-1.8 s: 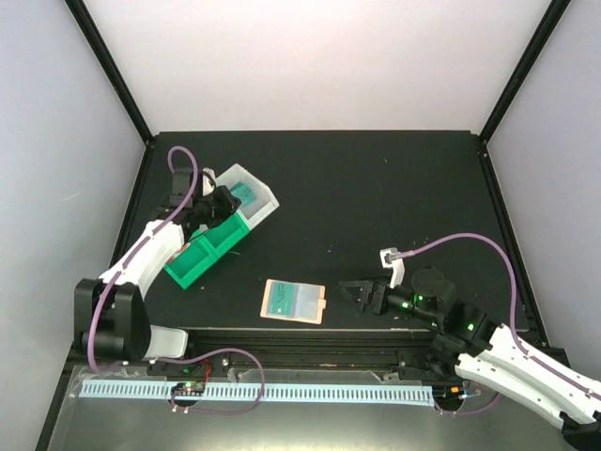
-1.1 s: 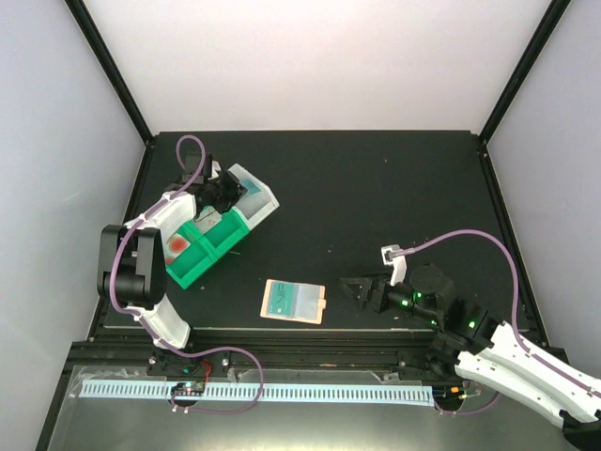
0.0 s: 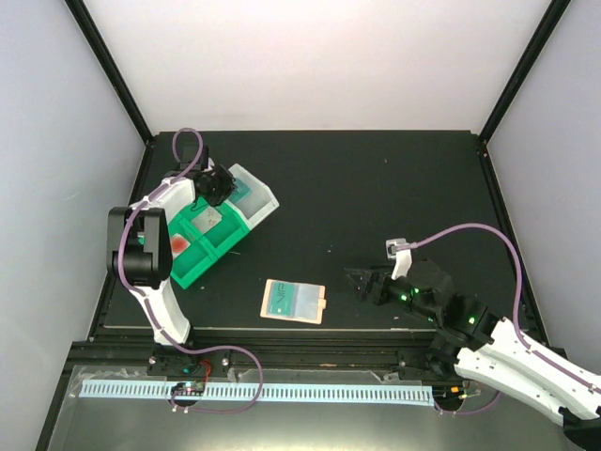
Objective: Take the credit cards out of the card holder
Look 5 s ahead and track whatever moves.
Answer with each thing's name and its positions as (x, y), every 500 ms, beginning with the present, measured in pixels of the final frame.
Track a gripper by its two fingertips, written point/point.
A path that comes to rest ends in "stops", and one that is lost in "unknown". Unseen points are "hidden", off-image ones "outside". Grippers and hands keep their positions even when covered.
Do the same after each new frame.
tan card holder with clear sleeves: (293, 302) (293, 302) (293, 302) (293, 302) (293, 302) (293, 302) (293, 302) (294, 302) (302, 304) (307, 304) (307, 305)
teal VIP card: (281, 299) (281, 299) (281, 299) (281, 299) (281, 299) (281, 299) (281, 299) (282, 299) (290, 303) (295, 305) (295, 305)
robot's left gripper: (234, 188)/(234, 187) (233, 187)/(235, 184) (230, 189)/(235, 183) (224, 187)/(232, 177) (207, 190)/(228, 174) (234, 245)/(257, 240) (260, 273)/(273, 272) (266, 283)/(276, 281) (274, 295)/(280, 294) (283, 296)/(288, 295) (285, 296)/(286, 296)
robot's right gripper: (344, 272)/(371, 267) (346, 269)/(373, 264) (348, 269)/(374, 264) (347, 272)/(372, 266) (347, 279)/(371, 273) (339, 284)/(363, 280) (334, 288)/(353, 286) (336, 294)/(354, 293) (336, 295)/(351, 295) (329, 299)/(340, 299) (315, 294)/(322, 294)

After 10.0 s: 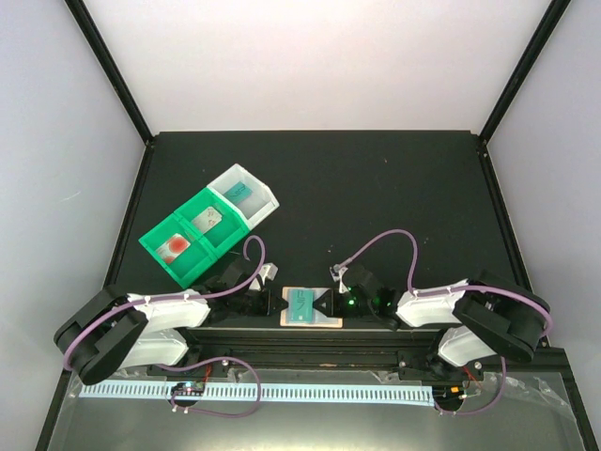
teal VIP card: (300, 306) (303, 306) (306, 306) (308, 306) (308, 305) (311, 305) (309, 305) (308, 305) (315, 298) (319, 291) (319, 281)
robot's left gripper: (286, 304)/(287, 304) (285, 305)/(286, 305) (285, 304)/(285, 304) (282, 305)/(283, 305) (282, 306)/(285, 306) (291, 311)/(292, 311) (294, 307)/(295, 307) (296, 308)/(297, 308) (293, 306)/(300, 306) (292, 297)/(305, 297) (298, 290)/(305, 289)
robot's right gripper: (313, 304)/(316, 305) (310, 305)/(312, 305) (312, 304)/(312, 304) (319, 303)/(320, 303) (315, 302)/(318, 302) (313, 301)/(317, 302) (315, 302)/(317, 303) (314, 301)/(314, 301) (322, 296)/(322, 296) (328, 288)/(328, 288) (329, 278)/(329, 278)

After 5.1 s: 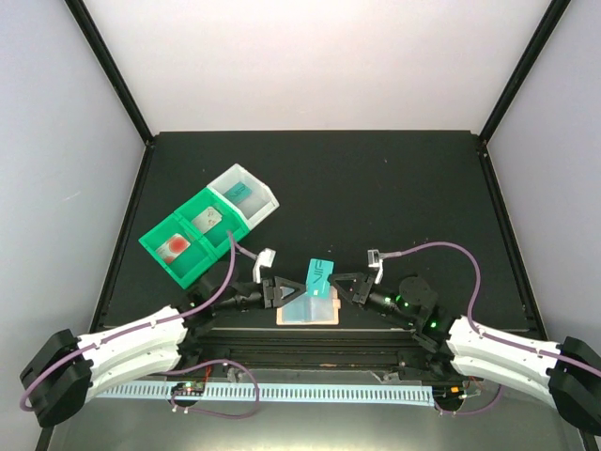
teal VIP card: (319, 278) (318, 280) (316, 292) (316, 308) (316, 314) (311, 304) (304, 287) (300, 278) (296, 269) (290, 268) (261, 234)
robot's left gripper: (300, 289)/(305, 289) (308, 291)/(308, 291) (304, 302)/(304, 302) (300, 319)/(300, 319) (300, 322)/(300, 322) (295, 306)/(297, 313) (283, 290)/(286, 292) (283, 283)/(284, 283) (283, 282)/(283, 282) (278, 281)/(278, 281) (253, 246)/(254, 245)
robot's right gripper: (329, 277)/(329, 277) (328, 279)/(329, 280) (340, 278)/(345, 274) (327, 299)/(333, 291) (321, 304)/(323, 301) (321, 294)/(321, 294) (312, 272)/(312, 272) (311, 264)/(311, 264) (310, 262)/(311, 263) (316, 273)/(327, 274) (328, 286)/(342, 283)

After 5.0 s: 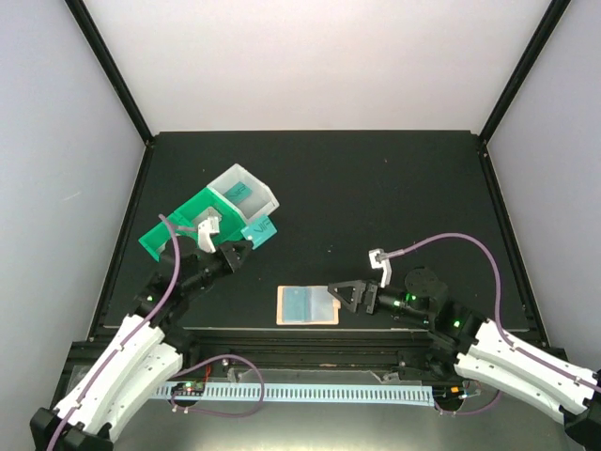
teal VIP card: (258, 231) (240, 199) (240, 191) stops
robot's left gripper: (251, 244)/(251, 244) (234, 210)/(235, 210) (237, 195)/(238, 194) (230, 193)/(231, 192) (231, 187)/(232, 187) (232, 190)/(233, 190) (233, 191)/(234, 190) (232, 191)/(235, 189) (226, 187)/(236, 179) (218, 185)/(233, 175) (229, 238)/(250, 230)
robot's right gripper: (329, 288)/(343, 284) (333, 298)/(351, 291) (335, 303)/(356, 296) (333, 302)/(355, 297) (329, 299)/(353, 294) (328, 299)/(353, 294) (330, 296)/(355, 291) (330, 296)/(355, 291) (332, 297)/(356, 293) (334, 295)/(360, 292) (335, 290)/(360, 287)

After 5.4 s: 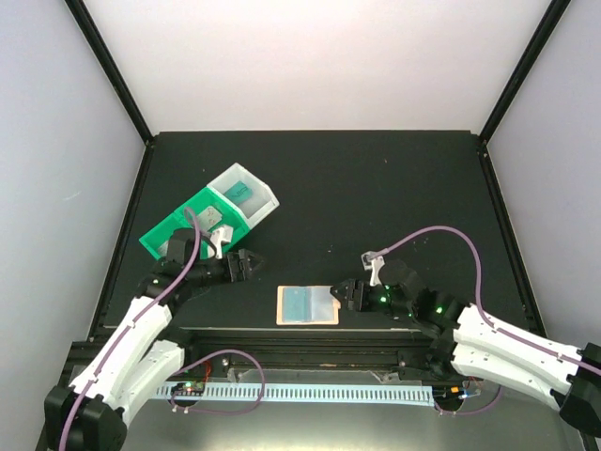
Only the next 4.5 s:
robot's left gripper: (245, 266)/(266, 261) (260, 286)/(277, 283) (263, 291)/(278, 286) (264, 294)/(277, 288) (265, 293)/(277, 288) (268, 299)/(279, 292) (274, 301)/(287, 292) (277, 301)/(291, 293) (279, 300)/(293, 293) (281, 298)/(295, 291)
robot's right gripper: (331, 290)/(347, 290) (321, 298)/(332, 299) (303, 302)/(311, 301) (297, 306)/(306, 305) (302, 304)/(306, 304) (304, 303)/(304, 303) (302, 305)/(302, 305) stops

